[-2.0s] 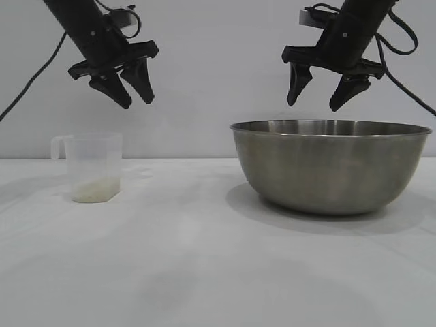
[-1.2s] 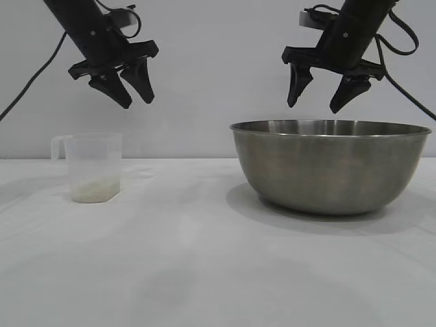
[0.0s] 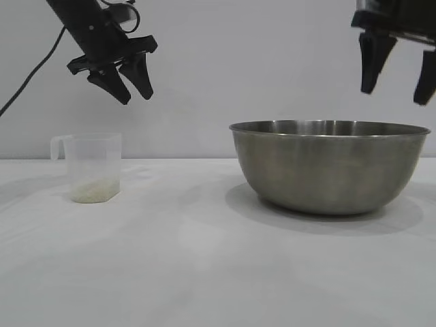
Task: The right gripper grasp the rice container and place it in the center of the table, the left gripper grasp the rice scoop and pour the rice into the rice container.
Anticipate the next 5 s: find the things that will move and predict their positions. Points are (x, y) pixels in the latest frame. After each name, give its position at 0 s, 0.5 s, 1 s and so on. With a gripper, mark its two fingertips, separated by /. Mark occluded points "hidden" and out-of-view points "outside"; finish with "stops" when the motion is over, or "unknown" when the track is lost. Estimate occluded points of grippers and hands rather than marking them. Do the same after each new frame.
stainless steel bowl: (330, 167) (330, 167) (329, 167) (319, 167) (294, 169) (286, 168) (280, 167) stops
left gripper: (126, 104)/(149, 99) (126, 104)/(149, 99) (126, 104)/(149, 99) (126, 103)/(149, 99) (126, 102)/(149, 97) (126, 102)/(149, 97) (126, 102)/(149, 97) (126, 98)/(149, 94) (126, 90)/(149, 85) stops
right gripper: (366, 93)/(420, 104) (373, 125)/(424, 135) (378, 148)/(417, 156) (391, 152)/(400, 154) (368, 154)/(376, 157) (358, 154)/(366, 157) (337, 154)/(365, 165) (328, 110)/(372, 121) (347, 36)/(386, 41) outside outside

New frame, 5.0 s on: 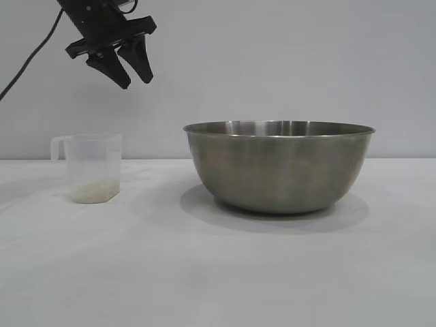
left gripper: (126, 88)/(149, 82) (126, 88)/(149, 83) (126, 82)/(149, 76) outside (111, 22)/(130, 10) (89, 23)/(110, 14) (60, 27)/(83, 22) (58, 34)/(81, 29) (53, 36)/(75, 31) (47, 41)/(70, 37) (38, 51)/(64, 50)

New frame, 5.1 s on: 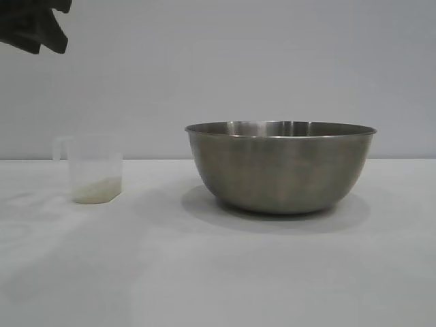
clear plastic measuring cup: (90, 168) (90, 168) (90, 168) (90, 168) (92, 168) (95, 168) (93, 163) (107, 124) (153, 63) (207, 89) (238, 120)
left gripper: (37, 53)/(63, 52) (8, 92)/(49, 89) (32, 158)/(37, 150) (42, 170)/(43, 160) (58, 171)/(54, 156) (75, 171)/(64, 153) (85, 159)/(81, 151) (102, 120)/(109, 104) (150, 63)/(166, 37) (232, 74)/(241, 60) (279, 107)/(286, 100)

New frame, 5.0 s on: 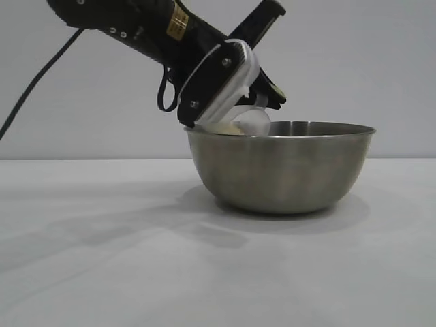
clear plastic measuring cup: (237, 120) (244, 123) hidden (139, 64) (94, 106) (81, 140) (79, 155) (81, 160) (83, 165) stops
left gripper: (279, 108)/(285, 100) (284, 101)/(292, 93) (224, 28)/(233, 20) (151, 47)/(154, 39) (104, 90)/(108, 82) (89, 133)/(93, 124) (77, 128)/(81, 117) (64, 96)/(67, 82) (51, 65)/(53, 46) outside outside

